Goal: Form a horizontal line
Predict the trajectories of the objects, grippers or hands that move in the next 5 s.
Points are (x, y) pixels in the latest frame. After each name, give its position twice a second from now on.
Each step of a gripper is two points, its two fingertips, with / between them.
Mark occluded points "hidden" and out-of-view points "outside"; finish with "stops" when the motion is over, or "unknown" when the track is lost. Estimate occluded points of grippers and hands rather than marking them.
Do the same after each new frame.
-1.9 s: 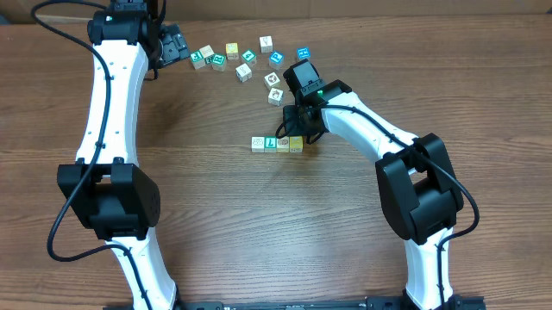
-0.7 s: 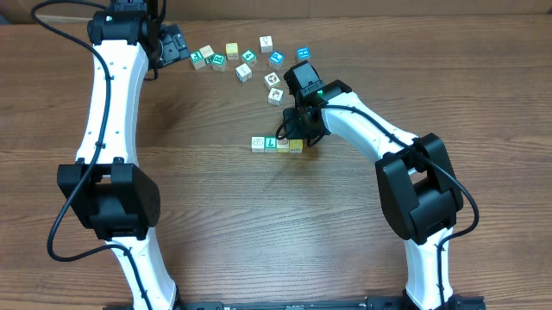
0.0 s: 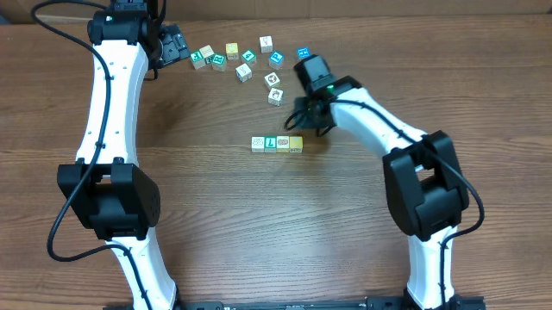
robot's left gripper: (136, 68)/(177, 51) (136, 68)/(177, 51) (136, 68)/(177, 51) (136, 68)/(177, 51) (136, 68)/(177, 51) (136, 68)/(177, 51) (136, 68)/(177, 51) (136, 68)/(177, 51) (136, 68)/(177, 51) (130, 71)/(172, 54) (104, 63)/(153, 41)
robot's right gripper: (313, 117)/(314, 117) (340, 110)/(376, 116) stops

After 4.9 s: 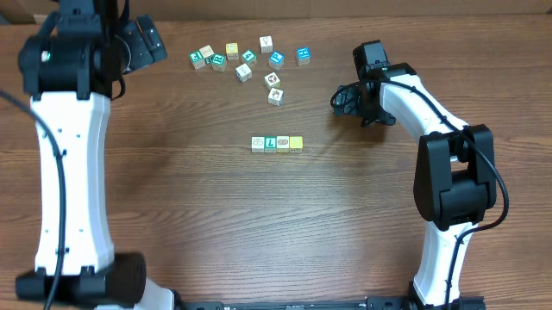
robot's left gripper: (100, 63)/(150, 41) (138, 97)/(180, 80) (149, 123)/(187, 107) (148, 142)/(186, 128) (146, 157)/(184, 144) (145, 173)/(183, 161) (145, 187)/(184, 174) (146, 189)/(187, 180) (136, 186)/(179, 177) stops

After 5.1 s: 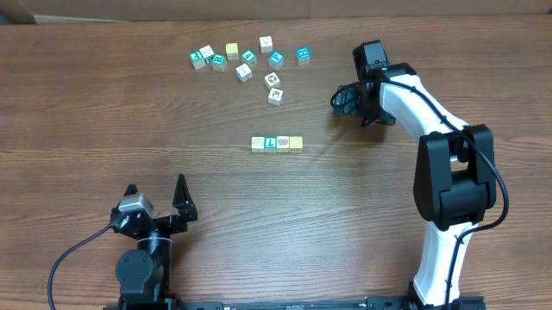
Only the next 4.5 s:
robot's right gripper: (342, 109)/(378, 116) (345, 96)/(383, 103) (356, 99)/(397, 104) (363, 142)/(403, 143) (374, 166)/(414, 166) (381, 177)/(422, 178) (386, 176)/(428, 172) stops

